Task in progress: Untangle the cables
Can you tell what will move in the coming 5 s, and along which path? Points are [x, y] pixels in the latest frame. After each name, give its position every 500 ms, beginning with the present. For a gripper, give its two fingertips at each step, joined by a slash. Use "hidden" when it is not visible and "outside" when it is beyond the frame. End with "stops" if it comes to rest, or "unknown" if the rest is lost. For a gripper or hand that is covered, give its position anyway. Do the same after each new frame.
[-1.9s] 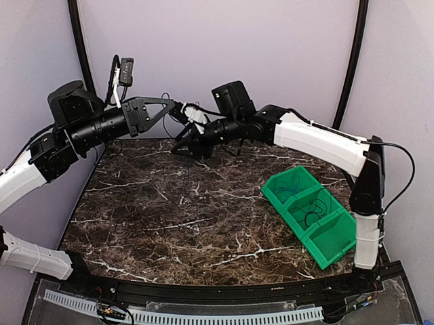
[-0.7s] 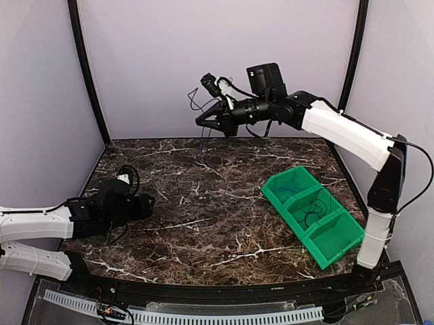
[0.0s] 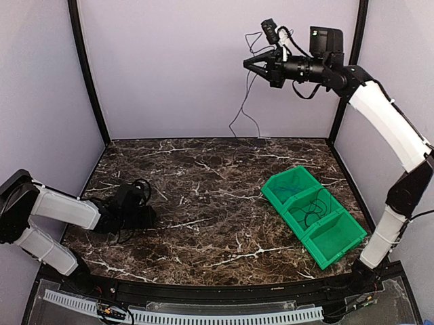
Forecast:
dark blue cable: [245, 118] [289, 120] [322, 131] [323, 151] [324, 168] [325, 172] [325, 175] [325, 176] [328, 177] [327, 183] [323, 194]
robot's left gripper: [147, 216]/[156, 215] [150, 201]/[163, 200] [149, 155]/[162, 152] [178, 127]/[191, 124] [174, 141]/[188, 142] [165, 148]/[179, 149] [162, 151]/[177, 153] [163, 152]/[178, 155] [163, 153]/[178, 155] [165, 155]/[180, 157] [167, 157]/[181, 160]
robot's right gripper: [243, 65]/[243, 65] [295, 65]/[295, 65] [324, 75]/[324, 74] [331, 110]/[331, 110] [336, 118]/[336, 118] [334, 119]/[334, 118] [335, 127]/[335, 127] [335, 134]/[336, 133] [344, 130]/[344, 130] [337, 146]/[337, 146] [325, 163]/[325, 163]

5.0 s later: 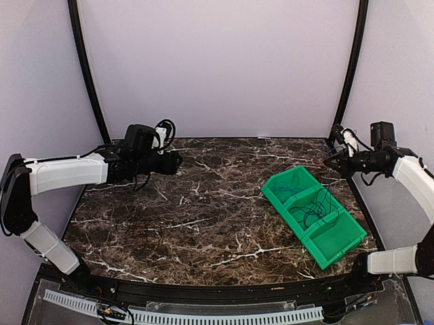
dark blue cable: [323, 194] [321, 195] [318, 198] [314, 204] [314, 206] [315, 206] [316, 207] [315, 209] stops
robot's left gripper: [167, 157]/[181, 160] [168, 158]/[182, 161] [169, 159]/[183, 162] [169, 159]/[183, 162] [169, 159]/[183, 162] [169, 160]/[183, 163] [169, 160]/[184, 163] [173, 160]/[186, 163] [250, 197]/[259, 209] [283, 215]/[292, 230] [294, 223]/[297, 231]
robot's right gripper: [325, 161]/[325, 161] [321, 158]/[321, 158] [320, 178]/[320, 178] [323, 199]/[323, 199] [317, 205]/[317, 205] [321, 212]/[322, 206] [324, 198]/[326, 185] [323, 208]/[325, 190] [318, 204]/[322, 189] [316, 204]/[320, 190] [315, 205]/[319, 191]

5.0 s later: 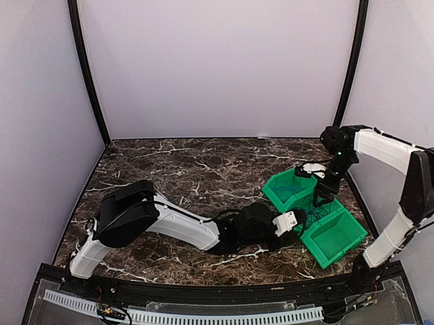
robot's left gripper: [294, 223]/[297, 232] [300, 203]/[300, 204] [288, 193]/[288, 193] [299, 201]/[300, 202] [298, 211]/[298, 211] [300, 209]/[300, 210] [274, 210]/[282, 216] [261, 201]/[270, 207] [246, 176]/[265, 178] [219, 126]/[236, 111] [220, 110]/[232, 89]
robot's right gripper: [315, 205]/[319, 191] [323, 212]/[327, 196] [332, 211]/[335, 192] [325, 186]/[327, 171] [316, 201]/[318, 183] [306, 208]/[306, 198] [313, 206]/[313, 205] [321, 201]/[321, 201] [315, 202]/[320, 195] [315, 194]/[324, 183] [314, 194]/[324, 183]

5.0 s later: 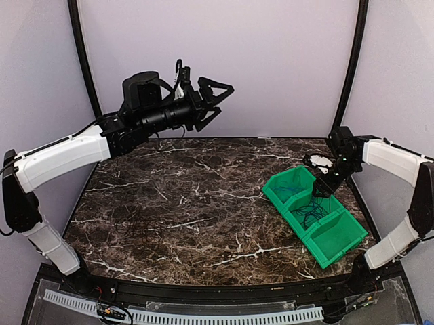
thin black cable: [137, 224] [137, 224] [137, 224] [137, 224] [137, 224] [137, 224] [137, 224] [144, 211] [157, 191] [167, 169] [154, 138]
thin dark brown cable: [144, 234] [144, 234] [144, 234] [144, 234] [144, 234] [144, 234] [144, 234] [149, 228] [160, 213] [171, 195] [166, 179]
robot's left gripper: [220, 110]/[232, 89] [224, 105]/[233, 85] [158, 158]/[185, 160] [133, 183]/[147, 184] [129, 215]/[140, 215] [136, 215]/[137, 215] [136, 210]/[140, 210] [140, 200]/[141, 200] [151, 147]/[151, 147] [154, 122]/[154, 122] [132, 70]/[132, 70]
robot's right gripper: [314, 194]/[324, 183] [315, 192]/[325, 180] [305, 149]/[321, 133] [287, 174]/[291, 160] [285, 181]/[287, 165] [284, 183]/[287, 166] [284, 184]/[287, 167] [280, 187]/[282, 171] [224, 176]/[226, 158] [172, 182]/[175, 163] [181, 202]/[181, 201]

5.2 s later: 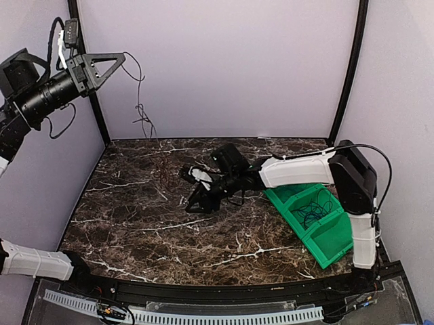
thin black cable: [149, 123] [162, 150] [164, 147] [161, 129] [152, 113] [122, 111] [73, 145] [147, 155] [149, 169] [149, 174] [149, 175]
thin dark brown cable: [164, 171] [170, 181] [176, 187] [192, 203] [208, 217] [214, 222] [210, 220] stops
robot's left gripper: [125, 58]/[125, 58] [149, 95]/[149, 95] [151, 92]/[152, 91] [120, 34]/[120, 34] [103, 1]/[103, 1] outside [96, 53]/[96, 53] [119, 108]/[119, 108] [120, 134]/[120, 133] [119, 140]/[119, 139] [119, 144]/[119, 143]
robot's right gripper: [187, 210]/[190, 201] [181, 158]/[188, 136] [159, 156]/[167, 143] [187, 201]/[188, 199] [200, 212]/[203, 209] [207, 210]/[210, 206] [209, 185]/[213, 170] [212, 175]/[216, 158] [202, 182]/[206, 175] [180, 185]/[186, 175] [181, 186]/[184, 183]

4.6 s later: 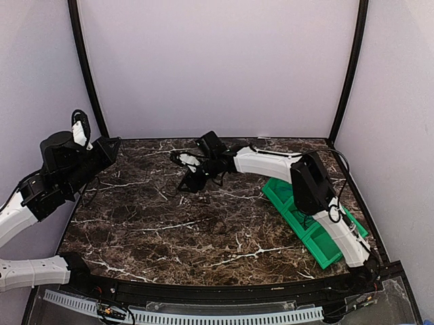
thin black cable: [149, 175] [149, 175] [149, 175] [150, 175] [137, 131] [153, 122] [184, 131] [242, 155] [300, 184] [323, 212] [329, 231]
robot's left gripper: [119, 141]/[119, 141] [119, 144]/[119, 144] [119, 146]/[119, 145] [119, 147]/[119, 147] [57, 72]/[57, 72] [39, 59]/[40, 59] [134, 95]/[135, 95] [182, 122]/[182, 122] [280, 152]/[280, 152] [331, 197]/[331, 198] [334, 194]/[334, 194]
robot's right gripper: [180, 189]/[185, 180] [182, 179]/[184, 177] [179, 183]/[182, 179] [178, 188]/[178, 188] [202, 168]/[202, 168] [213, 153]/[214, 153] [259, 99]/[259, 99] [297, 124]/[298, 124] [332, 160]/[332, 160] [345, 202]/[345, 202] [344, 227]/[344, 222]

